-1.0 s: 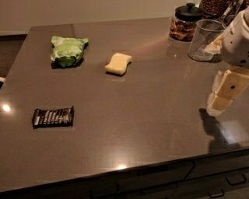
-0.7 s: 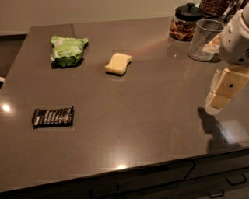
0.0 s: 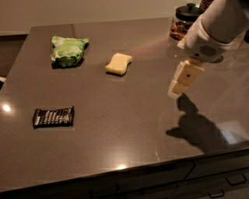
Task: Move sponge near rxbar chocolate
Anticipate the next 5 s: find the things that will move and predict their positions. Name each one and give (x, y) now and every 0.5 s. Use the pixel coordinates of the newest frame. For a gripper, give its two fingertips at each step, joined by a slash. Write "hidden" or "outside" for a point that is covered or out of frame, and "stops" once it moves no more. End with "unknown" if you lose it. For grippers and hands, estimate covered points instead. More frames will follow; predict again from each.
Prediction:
yellow sponge: (118, 64) (118, 64) (118, 64) (118, 64) (118, 64) (118, 64) (116, 64) (117, 65) (126, 66) (131, 72) (131, 82)
robot gripper: (172, 96)/(179, 45) (149, 86)/(164, 45) (131, 78)/(153, 44) (118, 74)/(141, 45) (109, 75)/(131, 49) (107, 77)/(129, 55) (106, 73)/(122, 58) (109, 67)/(118, 59) (118, 65)/(124, 60) (126, 72)/(130, 66) (129, 84)/(131, 77)

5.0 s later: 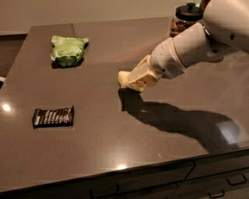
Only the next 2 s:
yellow sponge: (131, 82) (111, 88) (99, 95) (92, 102) (84, 108)
robot gripper: (129, 84)/(131, 77) (109, 95)/(112, 86) (99, 102)/(100, 91) (94, 107)/(91, 93) (89, 112)/(83, 96)

